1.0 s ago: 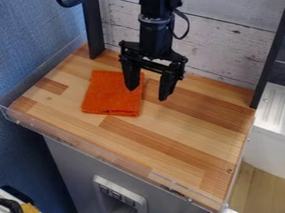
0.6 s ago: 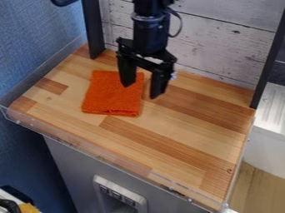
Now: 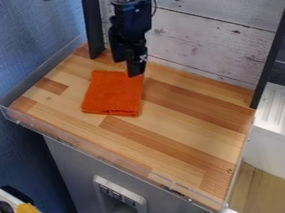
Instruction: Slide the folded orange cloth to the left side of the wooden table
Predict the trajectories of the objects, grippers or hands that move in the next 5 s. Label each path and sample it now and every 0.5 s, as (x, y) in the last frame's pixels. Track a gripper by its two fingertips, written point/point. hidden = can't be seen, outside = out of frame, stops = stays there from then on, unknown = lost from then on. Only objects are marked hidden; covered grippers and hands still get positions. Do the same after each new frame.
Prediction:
folded orange cloth: (114, 93) (114, 93) (114, 93) (114, 93) (114, 93) (101, 96) (80, 98) (69, 97) stops
black robot gripper: (119, 61)/(134, 76) (117, 53)/(127, 66) (118, 70)/(124, 77) (119, 85)/(121, 88) (120, 96)/(122, 99) (107, 98)/(109, 101) (85, 98)/(89, 100) (72, 94)/(76, 95) (74, 81)/(85, 83) (86, 63)/(111, 69) (103, 56)/(132, 63)

